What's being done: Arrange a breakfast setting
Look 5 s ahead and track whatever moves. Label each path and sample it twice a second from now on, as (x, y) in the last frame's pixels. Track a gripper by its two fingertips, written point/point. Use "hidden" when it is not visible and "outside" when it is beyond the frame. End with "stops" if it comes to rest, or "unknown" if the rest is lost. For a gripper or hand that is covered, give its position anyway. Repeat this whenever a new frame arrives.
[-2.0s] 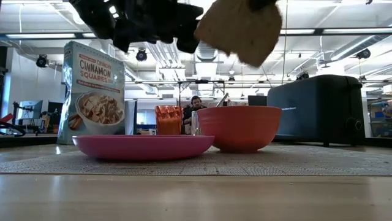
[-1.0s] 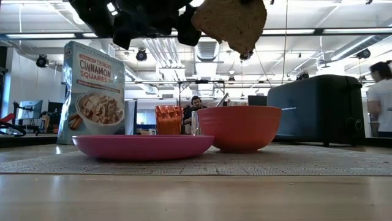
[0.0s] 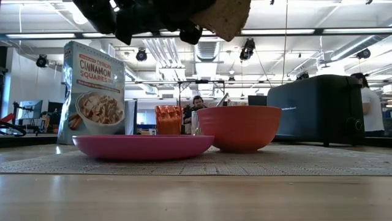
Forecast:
slice of bread: (221, 5) (190, 57) (147, 107) (142, 125) hidden hidden hidden hidden hidden hidden hidden
robot's left gripper: (215, 2)/(213, 1) (201, 40)/(200, 39) (144, 111)/(144, 110) (154, 120)/(150, 117) (150, 112)/(139, 102) (174, 107)/(167, 105) (217, 35)/(211, 29) outside outside stops
robot's right gripper: outside outside outside outside/(271, 0) outside/(273, 1) outside/(302, 13) outside outside stops

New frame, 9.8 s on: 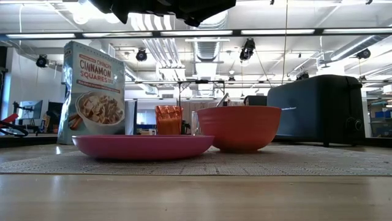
robot's left gripper: (232, 1)/outside (232, 1)/outside (232, 2)/outside (232, 2)/outside (232, 3)/outside (232, 5)/outside (228, 20)/(230, 15) (228, 20)/(231, 15) (231, 28)/(233, 24) (234, 43)/(237, 40) (234, 57)/(236, 56)

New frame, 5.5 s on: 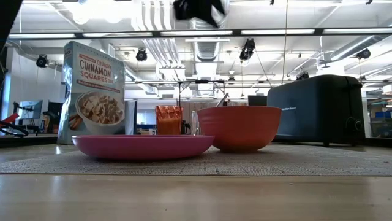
robot's left gripper: (216, 26)/(221, 16) (209, 2)/outside (140, 42)/(144, 34) (119, 72)/(123, 68) (130, 59)/(134, 54) (131, 41)/(134, 33) (122, 54)/(126, 46) (122, 52)/(125, 44) (123, 56)/(127, 48) (132, 55)/(137, 48) (161, 47)/(167, 40)

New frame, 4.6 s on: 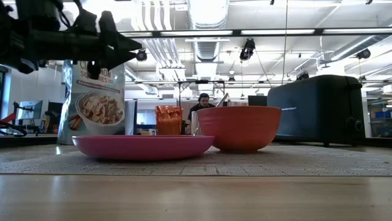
robot's left gripper: (136, 54)/(141, 47) (171, 44)/(177, 35) (148, 26)/(151, 14) (115, 35)/(117, 25) (109, 43)/(112, 34) (99, 35)/(101, 24) (100, 35)/(102, 24) (104, 39)/(106, 30) (108, 45)/(111, 36) (112, 51)/(115, 43) (115, 57)/(119, 50)

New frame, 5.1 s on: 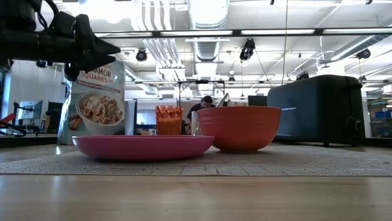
red apple: hidden hidden hidden hidden (310, 70) (278, 87) (255, 106) (266, 129) (282, 135) stops
robot's left gripper: (115, 58)/(119, 52) (117, 61)/(121, 54) (117, 60)/(121, 53) (117, 59)/(121, 52) (117, 59)/(121, 52) (117, 60)/(122, 53) (119, 65)/(124, 59) (115, 69)/(121, 64) (115, 66)/(120, 60) (115, 67)/(120, 61) (117, 63)/(123, 57)
robot's right gripper: outside outside outside outside (303, 58)/(314, 69) (258, 80)/(274, 90) (244, 92)/(260, 99) (254, 117)/(267, 120) (267, 106)/(278, 115) (243, 58)/(253, 73) (217, 26)/(226, 43)

